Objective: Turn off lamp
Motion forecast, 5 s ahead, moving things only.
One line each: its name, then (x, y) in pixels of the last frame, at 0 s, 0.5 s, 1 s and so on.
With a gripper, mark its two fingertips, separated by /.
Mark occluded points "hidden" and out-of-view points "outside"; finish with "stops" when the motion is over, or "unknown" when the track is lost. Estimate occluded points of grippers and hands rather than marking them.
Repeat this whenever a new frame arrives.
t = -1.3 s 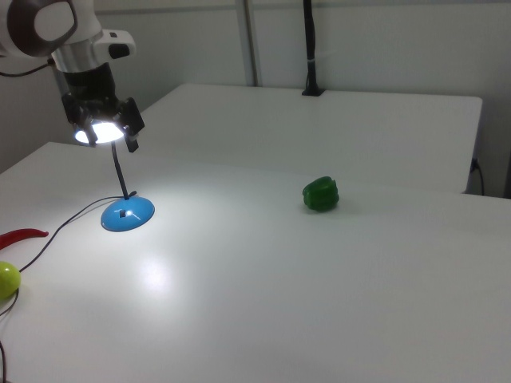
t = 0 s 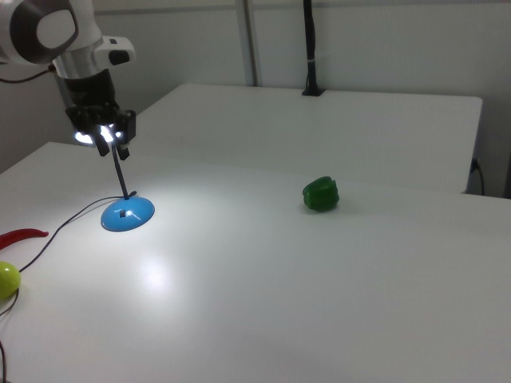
gripper: (127, 157)/(107, 154) (116, 159)/(116, 159) (116, 170)/(116, 170) (118, 190)/(117, 190) (120, 197)/(120, 197) (125, 203)/(125, 203) (124, 207)/(124, 207) (123, 208)/(123, 208) (122, 211)/(122, 211) stops

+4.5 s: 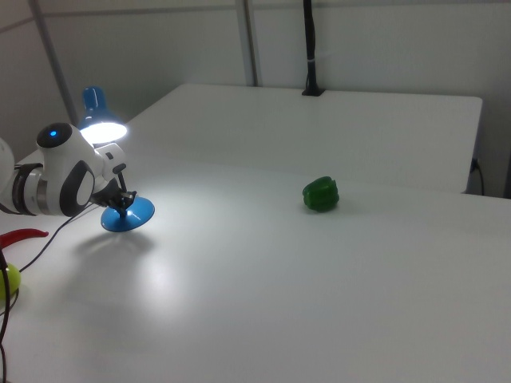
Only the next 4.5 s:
gripper: (124, 211)/(124, 211) (124, 212)/(124, 212) (124, 212)/(124, 212) (125, 217)/(124, 217) (124, 218)/(124, 218) (112, 223)/(101, 222) (109, 202)/(73, 198) (110, 170)/(76, 162) (135, 156)/(99, 149) (143, 154)/(105, 150)

